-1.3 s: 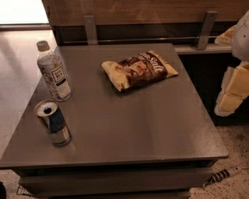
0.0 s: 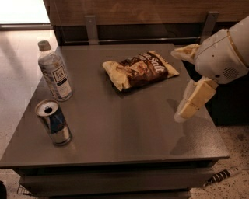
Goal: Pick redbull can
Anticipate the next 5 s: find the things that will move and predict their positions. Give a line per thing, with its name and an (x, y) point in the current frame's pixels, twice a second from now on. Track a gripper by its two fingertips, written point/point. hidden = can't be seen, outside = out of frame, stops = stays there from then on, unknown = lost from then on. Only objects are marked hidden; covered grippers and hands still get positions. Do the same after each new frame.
blue and silver Red Bull can: (53, 123) (53, 123) (53, 123) (53, 123) (53, 123) (53, 123) (53, 123) (53, 123) (51, 125) (49, 128) (50, 126)
robot gripper: (172, 54)/(177, 119) (135, 65)/(141, 129) (116, 70)/(121, 133) (106, 72)/(108, 135) (93, 80)/(93, 142) (81, 88)/(78, 151) (69, 94)/(65, 161) (57, 102)/(50, 151) (50, 108)/(43, 143) (47, 112)/(40, 140) (48, 110)/(41, 138)

